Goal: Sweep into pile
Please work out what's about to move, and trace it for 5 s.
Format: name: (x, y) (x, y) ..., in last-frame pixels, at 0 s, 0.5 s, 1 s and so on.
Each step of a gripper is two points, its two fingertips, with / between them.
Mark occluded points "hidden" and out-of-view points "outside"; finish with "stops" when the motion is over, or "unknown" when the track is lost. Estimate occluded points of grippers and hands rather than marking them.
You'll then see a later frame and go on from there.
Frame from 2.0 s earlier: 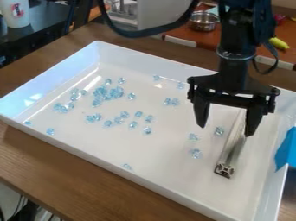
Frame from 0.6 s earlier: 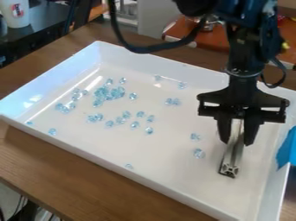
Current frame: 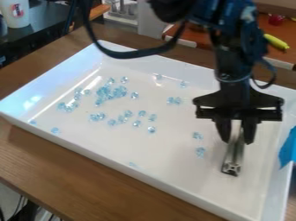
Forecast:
aluminium extrusion bar: (236, 138) (192, 126) (142, 107) (106, 106) (70, 106) (93, 107) (152, 133) (158, 148) (142, 154) (105, 138) (68, 121)
white tray: (166, 123) (164, 122) (164, 122) (162, 126) (160, 130) (159, 132) (159, 132) (158, 132) stops
blue glass beads: (119, 106) (112, 105) (102, 103) (79, 104) (55, 105) (45, 106) (45, 106) (45, 106) (44, 106) stops
black robot gripper: (226, 142)/(248, 144) (181, 127)/(201, 129) (130, 107)/(148, 108) (92, 105)/(110, 107) (54, 103)/(72, 105) (78, 105)/(98, 106) (141, 133)/(162, 135) (147, 148)/(168, 151) (129, 154)/(150, 157) (92, 136)/(110, 141) (55, 118)/(70, 125)

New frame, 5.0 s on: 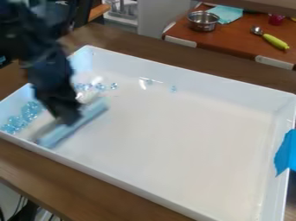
aluminium extrusion bar: (68, 121) (67, 122) (96, 107) (152, 114) (175, 118) (157, 111) (139, 104) (119, 98) (85, 94) (77, 104) (79, 103)
white tray: (156, 131) (154, 137) (153, 140) (153, 140) (153, 140) (153, 139) (153, 138) (153, 137) (153, 138) (148, 148) (149, 148)
blue glass beads: (42, 105) (37, 112) (34, 117) (34, 117) (34, 117) (35, 116) (35, 115) (35, 114) (34, 114) (27, 123) (28, 123)
black robot gripper: (55, 118)/(70, 125) (53, 118)/(69, 124) (82, 103)/(101, 107) (140, 112)/(159, 115) (162, 117)/(181, 120) (145, 110)/(163, 112) (128, 103)/(145, 104) (108, 97)/(125, 97) (75, 95)/(93, 92) (67, 105)/(85, 103) (70, 103)/(88, 103)

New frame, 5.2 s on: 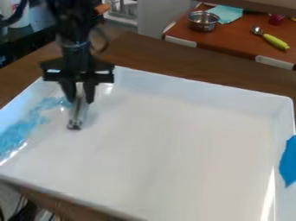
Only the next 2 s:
aluminium extrusion bar: (80, 102) (95, 92) (108, 96) (151, 104) (198, 134)
white tray: (149, 148) (160, 133) stops
blue glass beads: (28, 122) (42, 109) (42, 111) stops
black robot gripper: (71, 102)/(90, 103) (85, 92)/(103, 93) (98, 96)/(116, 97) (141, 102)/(161, 104) (188, 132)/(208, 137)

